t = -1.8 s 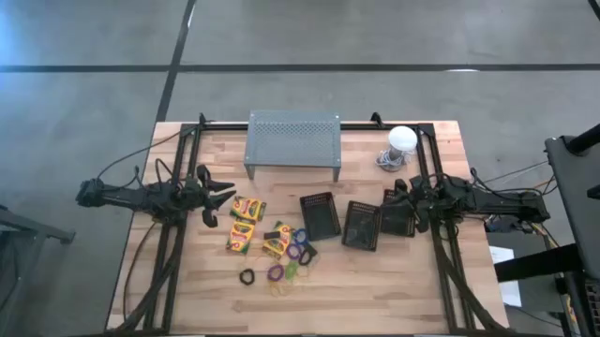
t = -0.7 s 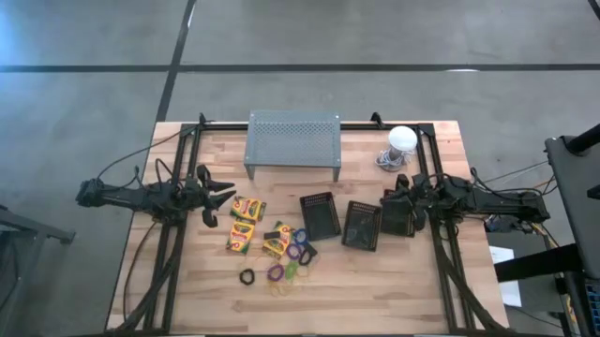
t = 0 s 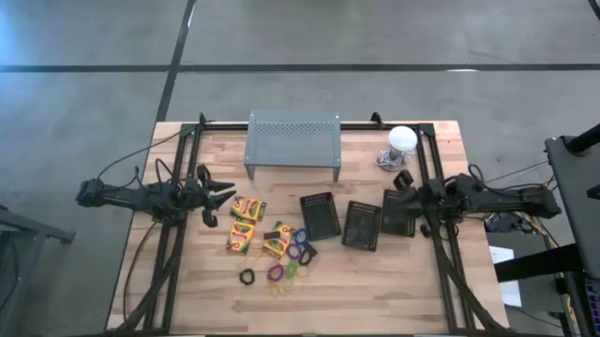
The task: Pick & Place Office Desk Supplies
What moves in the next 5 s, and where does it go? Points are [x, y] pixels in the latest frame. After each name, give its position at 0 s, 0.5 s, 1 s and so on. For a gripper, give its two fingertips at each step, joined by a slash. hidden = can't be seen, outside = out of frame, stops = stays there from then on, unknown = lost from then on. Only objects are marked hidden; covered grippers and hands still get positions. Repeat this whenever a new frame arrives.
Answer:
black plastic basket: [320, 216] [320, 216] [320, 216] [314, 198] [308, 180] [309, 154] [319, 135] stops
robot's right gripper: [389, 208]/[388, 206] [351, 217]/[350, 214] [324, 247]/[320, 236] [314, 238]/[313, 230] [310, 230]/[310, 229] [304, 167]/[304, 166] [310, 155]/[310, 155] [313, 157]/[313, 155] [312, 161]/[313, 150] [340, 220]/[342, 209] [359, 256]/[362, 239]

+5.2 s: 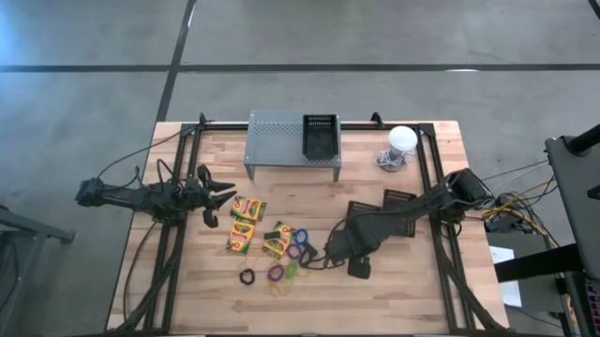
black plastic basket: [362, 226] [361, 224] [311, 223] [270, 154] [277, 139] [283, 135] [282, 138] [282, 137] [287, 136] [291, 136] [293, 135]
robot's right gripper: [358, 255]/[359, 240] [361, 248]/[361, 244] [320, 248]/[320, 248] [277, 180]/[277, 179] [282, 158]/[282, 158] [286, 154]/[286, 154] [287, 158]/[288, 153] [290, 157]/[291, 153] stops

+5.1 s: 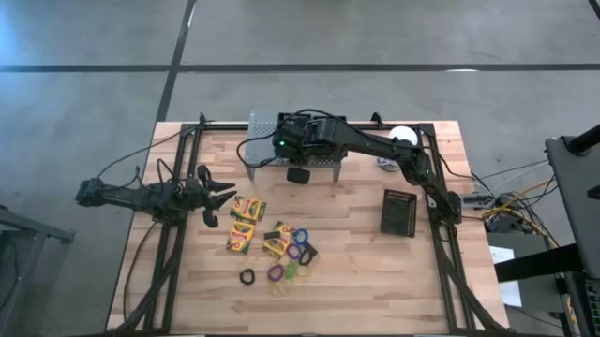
black plastic basket: [398, 213] [398, 213] [398, 213] [398, 213] [398, 213] [398, 213] [398, 213] [398, 213] [398, 213] [378, 220] [358, 226]
robot's right gripper: [294, 156]/[295, 152] [316, 148]/[319, 141] [356, 136]/[358, 135] [351, 133]/[352, 132] [350, 135]/[351, 134] [347, 134]/[348, 134] [363, 167]/[364, 166] [399, 243]/[402, 236] [400, 238]/[401, 228] [387, 239]/[387, 238] [344, 257]/[344, 256]

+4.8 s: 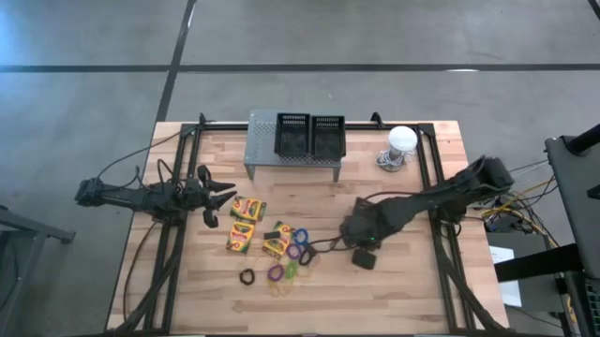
black plastic basket: [365, 224] [351, 229] [337, 235] [332, 238] [333, 239] [317, 234] [307, 231] stops
robot's left gripper: [235, 185]/[236, 192] [235, 185]/[236, 192] [235, 185]/[237, 192] [236, 186]/[237, 192] [235, 188]/[235, 194] [250, 198]/[250, 203] [287, 237]/[287, 244] [301, 249]/[301, 255] [300, 243]/[300, 251] [301, 241]/[302, 250] [301, 246]/[301, 247]
robot's right gripper: [360, 245]/[360, 245] [333, 264]/[333, 261] [339, 264]/[337, 251] [348, 265]/[345, 254] [341, 268]/[338, 259] [324, 261]/[324, 261] [308, 253]/[308, 253] [309, 251]/[309, 251] [310, 250]/[310, 250] [309, 250]/[310, 249] [304, 252]/[304, 249]

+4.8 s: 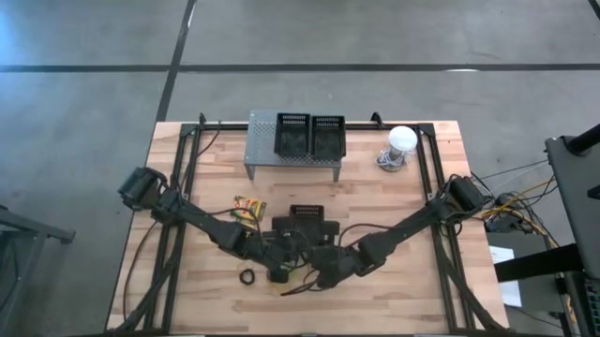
black plastic basket: [307, 229] [299, 233] [283, 224] [248, 170] [252, 140] [260, 139] stops
robot's left gripper: [301, 247]/[301, 247] [300, 246]/[300, 247] [274, 248]/[274, 249] [244, 182]/[244, 182] [248, 159]/[248, 160] [255, 154]/[255, 158] [254, 145]/[255, 154] [248, 148]/[252, 158] [262, 224]/[262, 233] [275, 259]/[274, 268] [290, 270]/[291, 278]
robot's right gripper: [309, 250]/[309, 250] [311, 253]/[312, 244] [344, 253]/[347, 246] [346, 249]/[348, 244] [345, 247]/[347, 242] [345, 247]/[347, 242] [345, 247]/[347, 243] [343, 244]/[345, 239] [314, 265]/[315, 257] [308, 266]/[309, 253] [308, 255]/[312, 243]

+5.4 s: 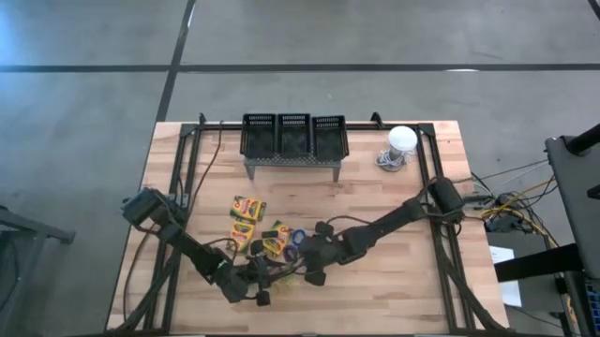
black hair tie: [305, 255] [308, 249] [308, 221] hidden hidden hidden hidden hidden hidden [322, 133] [322, 133]
robot's right gripper: [305, 260]/[307, 250] [311, 249]/[311, 249] [316, 173]/[316, 172] [322, 138]/[323, 137] [315, 139]/[319, 135] [318, 147]/[323, 142] [311, 142]/[313, 139] [313, 185]/[314, 182] [306, 276]/[305, 268] [305, 287]/[302, 278] [316, 279]/[316, 278]

